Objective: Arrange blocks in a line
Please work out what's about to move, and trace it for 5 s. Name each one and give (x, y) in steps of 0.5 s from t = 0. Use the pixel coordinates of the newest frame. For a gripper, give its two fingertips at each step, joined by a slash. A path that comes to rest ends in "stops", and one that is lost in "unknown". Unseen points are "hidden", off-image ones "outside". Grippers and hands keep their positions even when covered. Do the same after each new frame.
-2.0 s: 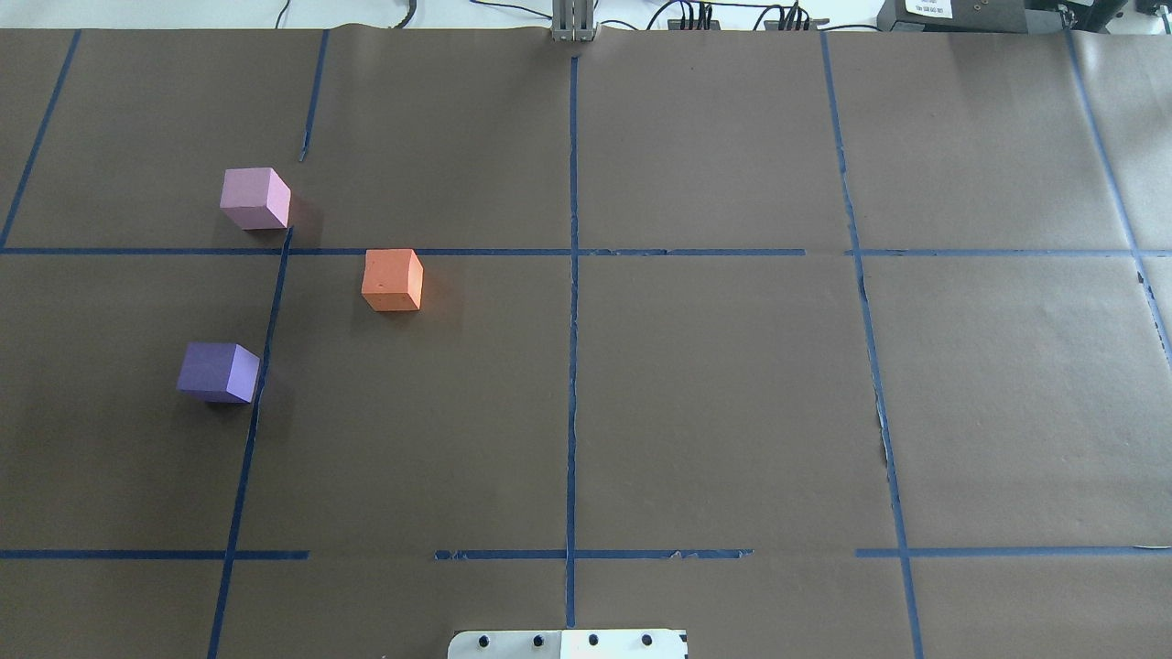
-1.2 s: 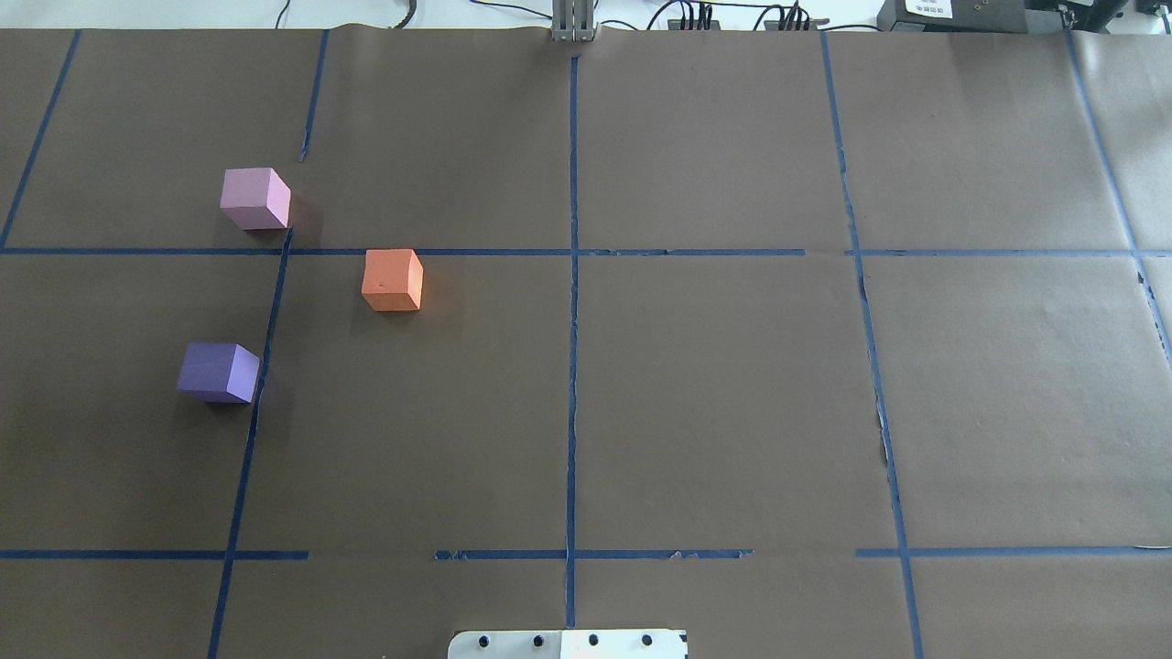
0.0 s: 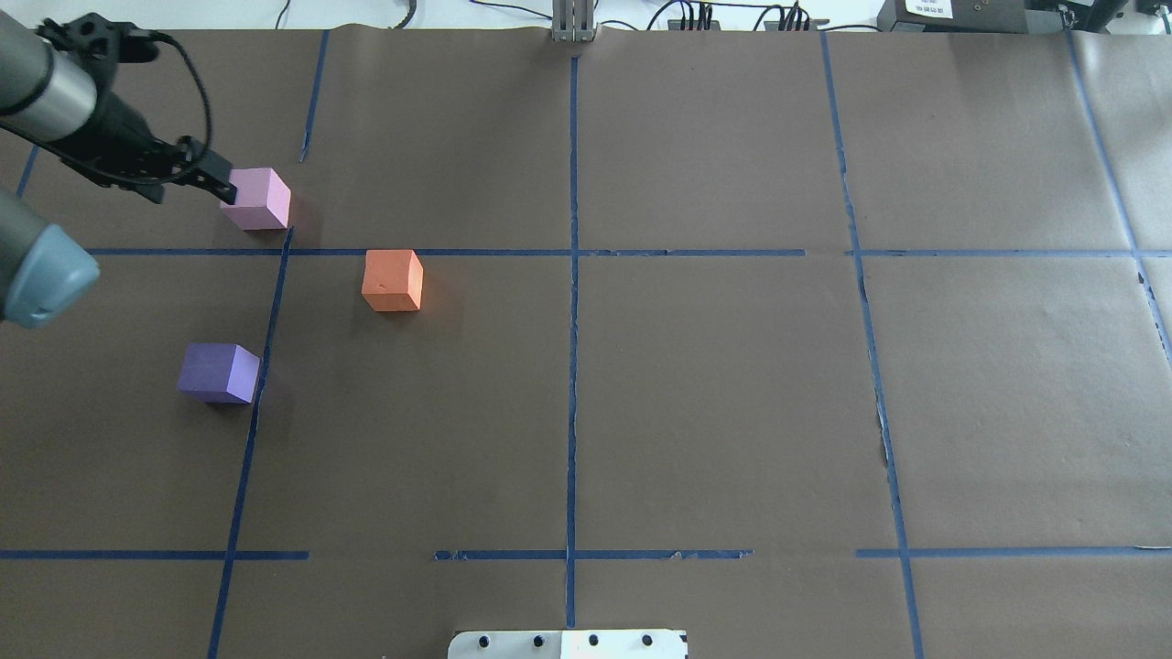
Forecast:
orange block: (392, 280) (392, 280) (392, 280) (392, 280) (392, 280) (392, 280) (392, 280) (392, 278) (353, 264) (263, 239) (194, 256)
robot's left gripper: (153, 195)/(221, 197) (310, 239)/(377, 243) (342, 263)/(409, 264) (356, 274)/(422, 271) (363, 291)/(427, 287) (364, 293)/(427, 289) (368, 292)/(425, 288) (371, 281)/(419, 278) (366, 252)/(404, 250) (254, 227)/(295, 229) (184, 252)/(223, 255)

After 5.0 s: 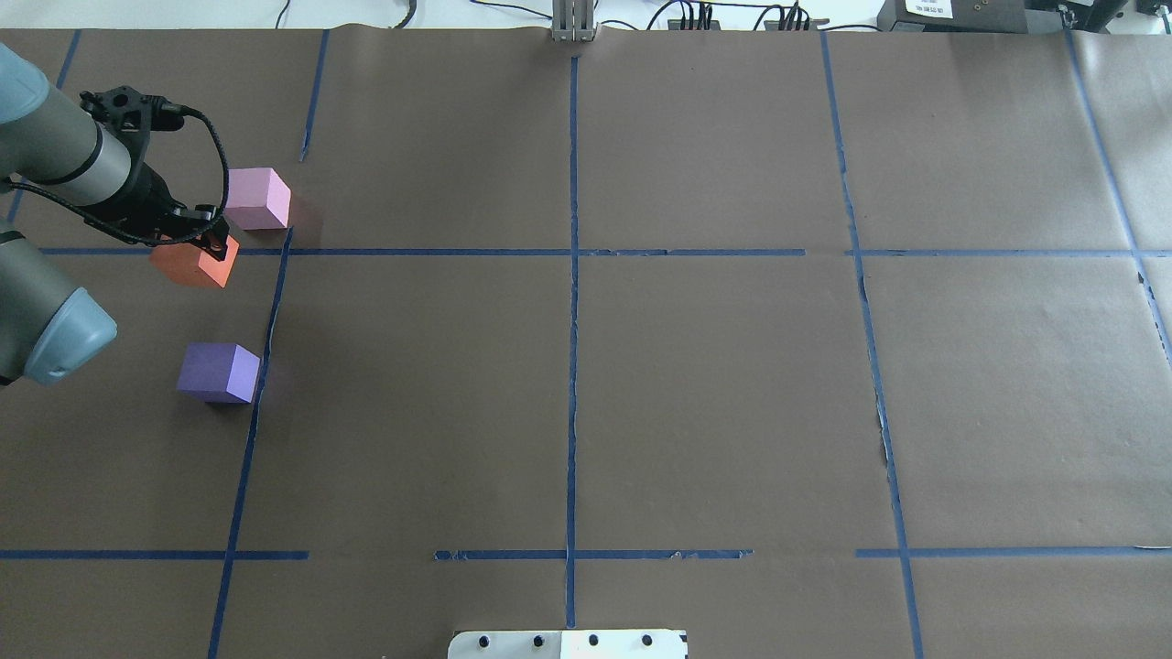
orange block: (194, 256) (216, 256) (229, 261) (232, 265) (233, 267) stops
robot's left gripper: (184, 252)/(223, 255) (203, 256)/(241, 257) (218, 260)/(255, 259) (220, 268)/(256, 266) (221, 269)/(258, 267) (223, 271)/(259, 269) (225, 272)/(261, 271) (226, 275)/(262, 273) (208, 273)/(270, 271) (203, 269)/(265, 268) (188, 254)/(253, 252)

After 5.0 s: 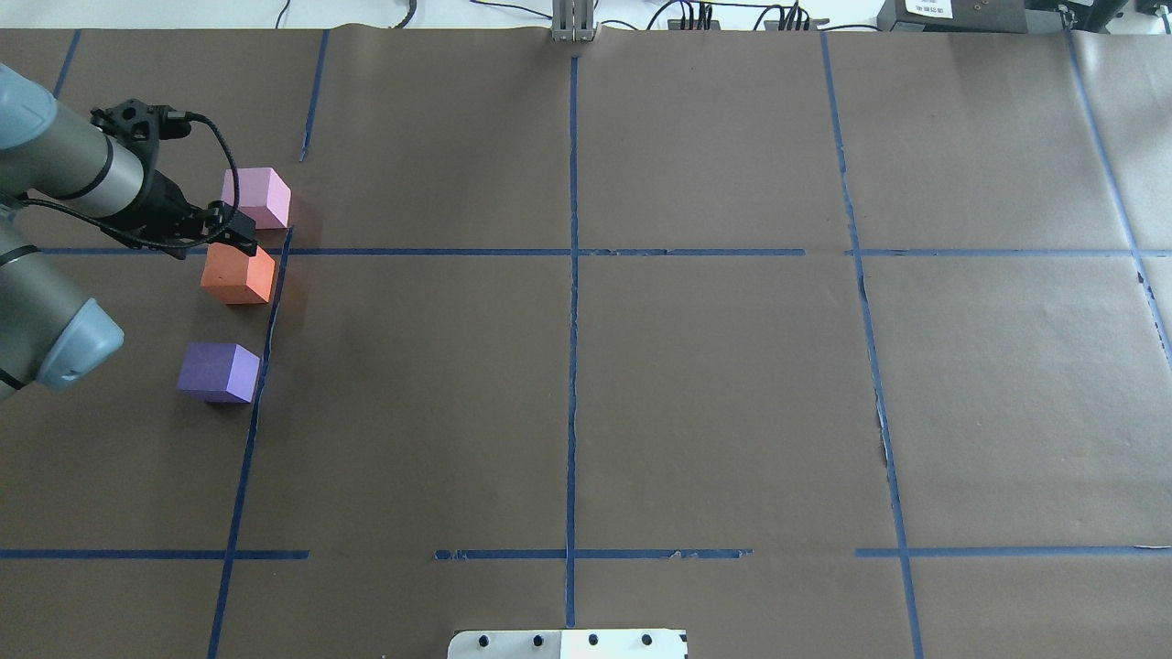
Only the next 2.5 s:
robot's left gripper: (188, 254)/(253, 252) (88, 211)/(162, 204) outside outside outside outside

